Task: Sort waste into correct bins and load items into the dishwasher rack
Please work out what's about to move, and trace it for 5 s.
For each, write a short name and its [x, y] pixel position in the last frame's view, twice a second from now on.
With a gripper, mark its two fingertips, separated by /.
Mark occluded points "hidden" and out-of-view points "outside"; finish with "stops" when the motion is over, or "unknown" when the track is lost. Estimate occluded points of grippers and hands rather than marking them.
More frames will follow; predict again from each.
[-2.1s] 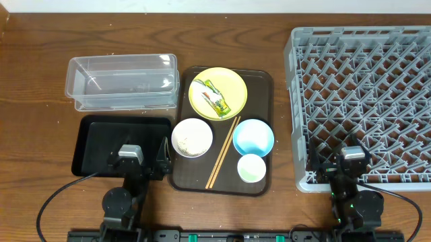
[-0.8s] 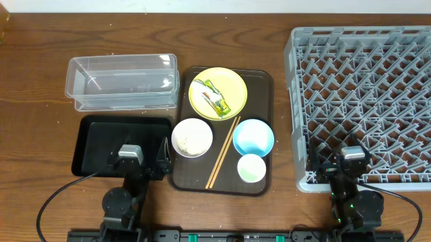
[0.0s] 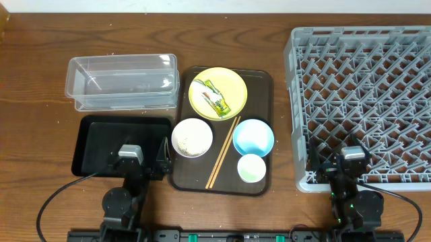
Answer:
green and yellow snack wrapper: [213, 98] [213, 98] [213, 98] [213, 98] [213, 98] [213, 98] [213, 98] [212, 97] [188, 87] [163, 76] [141, 66]
crumpled white tissue: [204, 92] [204, 92] [204, 92] [204, 92] hidden hidden hidden hidden hidden hidden [229, 99]
robot's left gripper: [131, 138]/[165, 139] [132, 141]/[166, 142] [132, 144]/[167, 143] [138, 144]/[172, 142] [151, 107]/[182, 104] [181, 88]/[210, 87] [195, 95]/[222, 93] [203, 99]/[220, 98] [210, 96]/[211, 96] [189, 79]/[190, 79] [127, 68]/[136, 64]

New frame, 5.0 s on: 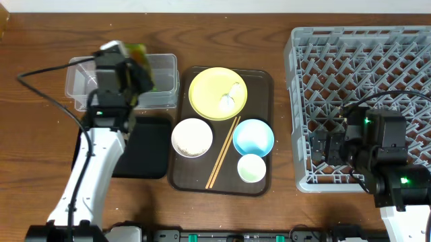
green and yellow snack wrapper: [141, 66] hidden [137, 83] [137, 83] [137, 83] [137, 83] hidden hidden hidden [133, 83] [133, 83]
crumpled white tissue: [229, 99] [229, 99] [229, 99] [229, 99] [218, 83] [193, 61] [154, 65] [153, 88] stops
robot's left gripper: [132, 68]/[138, 66] [136, 71]/[150, 64] [198, 83]/[219, 86] [213, 96]/[233, 101] [220, 102]/[221, 103] [175, 65]/[177, 65] [134, 73]/[150, 69] [143, 118]/[171, 114] [170, 132]/[197, 132] [201, 138]/[223, 141] [206, 144]/[217, 146]

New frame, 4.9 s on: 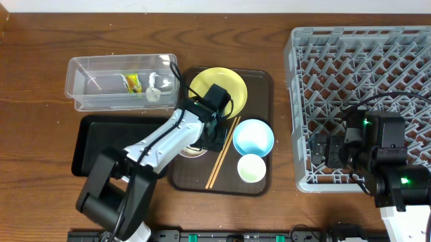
white bowl: [192, 138] [192, 138] [189, 140] [179, 142] [154, 133] [148, 129] [146, 128] [145, 125] [142, 128] [142, 124] [145, 120]
rice: [191, 143] [191, 143] [189, 145] [178, 146] [152, 139] [141, 141] [139, 150] stops
robot's left gripper: [206, 144]/[218, 146] [209, 145]/[214, 146] [209, 146]/[209, 146] [200, 147]/[201, 147] [167, 128]/[167, 128] [149, 117]/[149, 117] [139, 116]/[139, 116] [136, 109]/[136, 109] [136, 111]/[136, 110] [137, 114]/[137, 114] [134, 109]/[133, 108]

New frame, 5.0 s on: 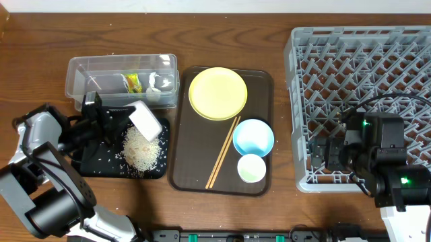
white bowl: [145, 120] [139, 118] [135, 118] [134, 118] [136, 118] [147, 123] [170, 134] [192, 145] [201, 149] stops
robot's left gripper: [134, 109]/[133, 108] [129, 107]/[129, 107] [126, 108]/[125, 107] [126, 109]/[125, 109] [125, 108]/[125, 107] [151, 114]/[151, 114] [203, 138]/[204, 139] [211, 147]/[216, 149] [207, 148]/[224, 152] [231, 158]/[247, 167] [237, 167]/[238, 167]

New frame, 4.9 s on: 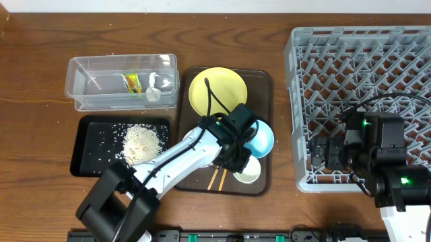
pale green cup: [246, 169] [238, 156] [242, 111] [253, 118] [255, 120] [254, 120] [255, 116] [288, 106] [360, 110] [385, 136] [383, 145]
robot's left gripper: [237, 166]/[239, 167] [223, 150]/[224, 150] [238, 115]/[238, 115] [246, 123]/[246, 123] [248, 126]/[248, 125] [248, 125]/[248, 125] [240, 128]/[247, 123] [188, 127]/[203, 123] [168, 125]/[187, 122] stops
robot's right gripper: [309, 143]/[345, 145] [312, 132]/[349, 133] [281, 140]/[303, 130] [268, 136]/[281, 121] [258, 136]/[264, 119] [259, 131]/[263, 119] [261, 126]/[268, 117] [292, 115]/[309, 110] [360, 116]/[382, 122] [382, 132]/[402, 142] [376, 137]/[401, 151]

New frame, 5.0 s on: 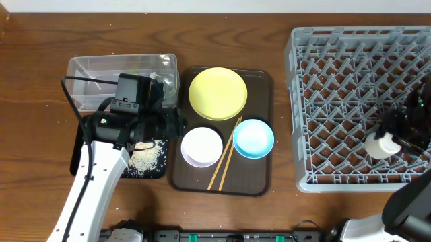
light blue bowl: [253, 138] [253, 138] [253, 138] [253, 138] [253, 137] [255, 127] [296, 69] hidden hidden [329, 46] [320, 51]
robot's left gripper: [167, 126]/[187, 122] [167, 126]/[187, 122] [156, 135]/[177, 132] [143, 140]/[166, 135] stops
robot's right gripper: [376, 137]/[401, 151] [369, 132]/[400, 150] [314, 97]/[342, 95] [258, 115]/[276, 107] [263, 129]/[269, 127] [273, 122]/[273, 122] [323, 66]/[323, 66] [364, 34]/[364, 34] [356, 44]/[356, 44] [341, 51]/[341, 51] [331, 73]/[338, 72]

